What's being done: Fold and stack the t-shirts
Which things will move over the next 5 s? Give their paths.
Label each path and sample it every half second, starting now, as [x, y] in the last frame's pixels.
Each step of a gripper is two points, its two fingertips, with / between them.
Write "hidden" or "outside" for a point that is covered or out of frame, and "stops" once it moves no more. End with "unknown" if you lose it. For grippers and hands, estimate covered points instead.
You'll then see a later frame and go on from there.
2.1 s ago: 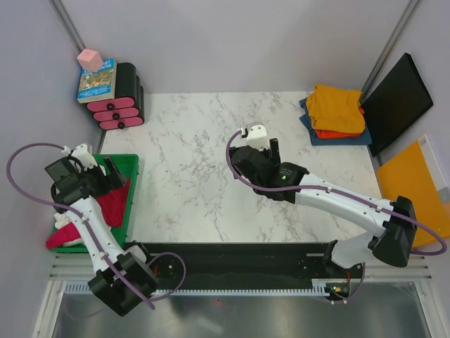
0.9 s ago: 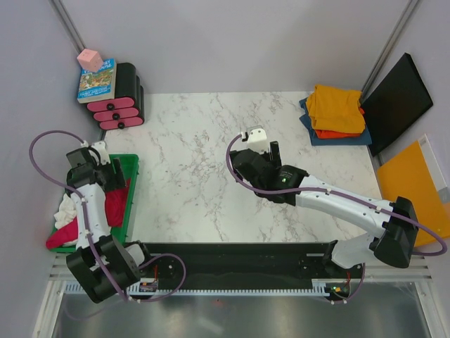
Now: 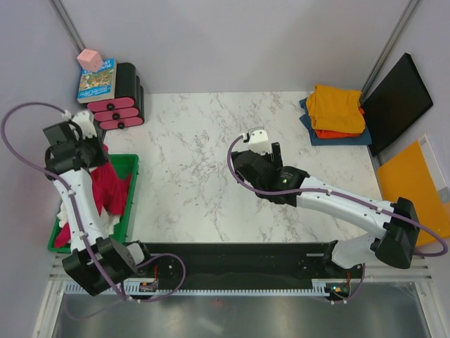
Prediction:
red t-shirt: [101, 195] [166, 126] [210, 170] [210, 185] [210, 185] [210, 185] [213, 185] [218, 184] [219, 184] [220, 180] [217, 136]
white t-shirt: [87, 213] [101, 196] stops
robot's left gripper: [108, 156]/[108, 156] [148, 85]/[148, 85] [197, 121]/[197, 121] [185, 149]/[201, 159] [162, 160]/[180, 167] [161, 172]/[179, 178] [163, 177]/[179, 182] [164, 185]/[179, 190] [172, 196]/[174, 197] [166, 183]/[166, 183] [138, 125]/[138, 125]
robot's right gripper: [243, 166]/[269, 160] [247, 161]/[273, 156] [260, 160]/[287, 157] [256, 174]/[281, 170] [250, 174]/[267, 171] [243, 160]/[258, 158] [249, 165]/[249, 165] [265, 169]/[265, 169] [266, 170]/[266, 170] [277, 160]/[277, 160] [304, 133]/[304, 133]

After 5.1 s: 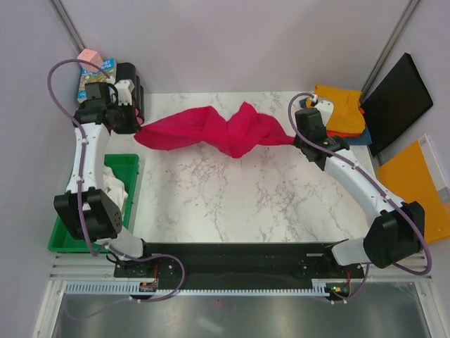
red t-shirt: [217, 131] [215, 155] [222, 154] [221, 155] [220, 161] [224, 160] [224, 160] [224, 160] [223, 162] [223, 165] [235, 151]
robot's left gripper: [140, 129]/[140, 129] [151, 172]/[151, 172] [125, 122]/[125, 122] [135, 125]/[135, 125] [138, 146]/[151, 145] [161, 149]/[174, 153] [175, 162]/[186, 166] [169, 167]/[180, 171] [169, 171]/[180, 174] [172, 176]/[183, 179] [179, 166]/[179, 166]
robot's right gripper: [304, 138]/[304, 138] [307, 170]/[307, 170] [334, 111]/[334, 111] [324, 114]/[324, 114] [294, 141]/[306, 142] [281, 145]/[295, 145] [267, 170]/[281, 169] [272, 164]/[281, 163] [270, 158]/[270, 158] [271, 157]/[271, 157] [276, 152]/[276, 152]

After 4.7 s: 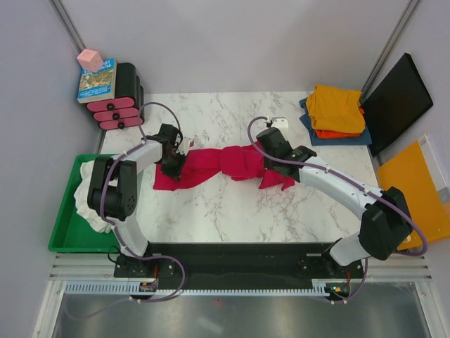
red t-shirt: [225, 165] [241, 143] [253, 140] [236, 128] [236, 129] [239, 143] [236, 150] stops
robot's left gripper: [179, 180]/[179, 180] [174, 107]/[174, 107] [155, 100]/[155, 100] [178, 150]/[178, 150] [121, 95]/[121, 95] [137, 124]/[137, 124] [160, 139]/[160, 139] [158, 130]/[163, 130] [154, 134]/[167, 135] [156, 147]/[168, 149] [156, 151]/[168, 152]
robot's right gripper: [272, 160]/[272, 160] [286, 119]/[286, 119] [330, 107]/[330, 107] [296, 143]/[296, 143] [335, 100]/[335, 100] [332, 113]/[332, 113] [303, 120]/[303, 120] [288, 110]/[298, 111] [262, 131]/[279, 130] [264, 171]/[279, 171] [265, 168]/[278, 171]

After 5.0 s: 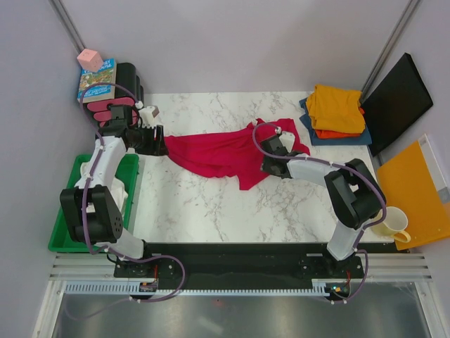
red t-shirt: [236, 151] [236, 151] [225, 151] stops
robot's left gripper: [156, 151]/[168, 153] [157, 155]/[169, 157] [160, 162]/[171, 163] [162, 168]/[173, 170] [163, 168]/[174, 170] [164, 172]/[174, 174] [164, 173]/[174, 175] stops
robot's right gripper: [266, 168]/[279, 171] [268, 167]/[268, 167] [239, 146]/[239, 146] [221, 151]/[235, 149] [232, 154]/[246, 154] [228, 155]/[241, 155] [225, 150]/[238, 151] [232, 148]/[232, 148] [229, 147]/[242, 147] [224, 141]/[237, 141] [233, 147]/[233, 147]

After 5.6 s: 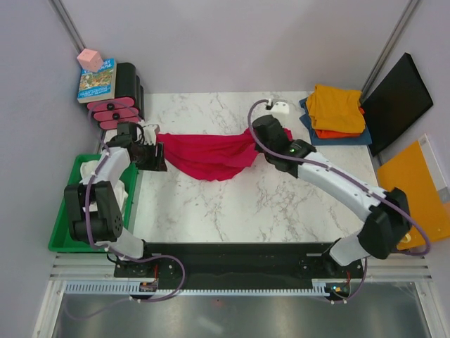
red t-shirt: [221, 152] [228, 159] [233, 174] stops
robot's left gripper: [155, 168]/[167, 169] [146, 150]/[158, 149] [149, 151]/[161, 150] [162, 158]/[173, 158] [164, 159]/[174, 159] [159, 157]/[170, 157] [163, 154]/[172, 154] [172, 157]/[173, 157] [169, 160]/[175, 160] [164, 150]/[174, 151] [170, 155]/[170, 155]
robot's right gripper: [262, 138]/[262, 138] [289, 161]/[289, 161] [303, 163]/[303, 163] [303, 165]/[303, 165] [302, 167]/[302, 167] [302, 168]/[302, 168] [302, 168]/[302, 168] [301, 170]/[301, 170] stops

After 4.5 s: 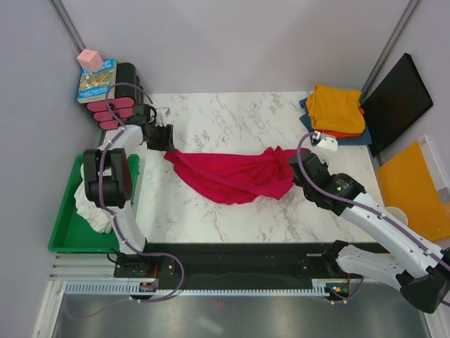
red t-shirt: [234, 174] [234, 174] [234, 174] [234, 174] [234, 174] [232, 174] [234, 157] [233, 147] [229, 158] [225, 178] [216, 146]
robot's left gripper: [164, 149]/[175, 150] [170, 155]/[170, 155] [165, 155]/[171, 156] [163, 159]/[170, 159] [161, 161]/[166, 161] [163, 160]/[163, 160] [124, 98]/[124, 98] [97, 106]/[97, 106] [81, 113]/[81, 113] [112, 103]/[112, 103] [122, 70]/[122, 70]
robot's right gripper: [301, 171]/[301, 171] [301, 172]/[301, 172] [301, 172]/[301, 172] [302, 172]/[302, 172] [303, 174]/[303, 174] [303, 174]/[303, 174] [326, 107]/[326, 107] [396, 73]/[396, 73] [439, 63]/[439, 63] [358, 48]/[358, 48] [308, 49]/[308, 49]

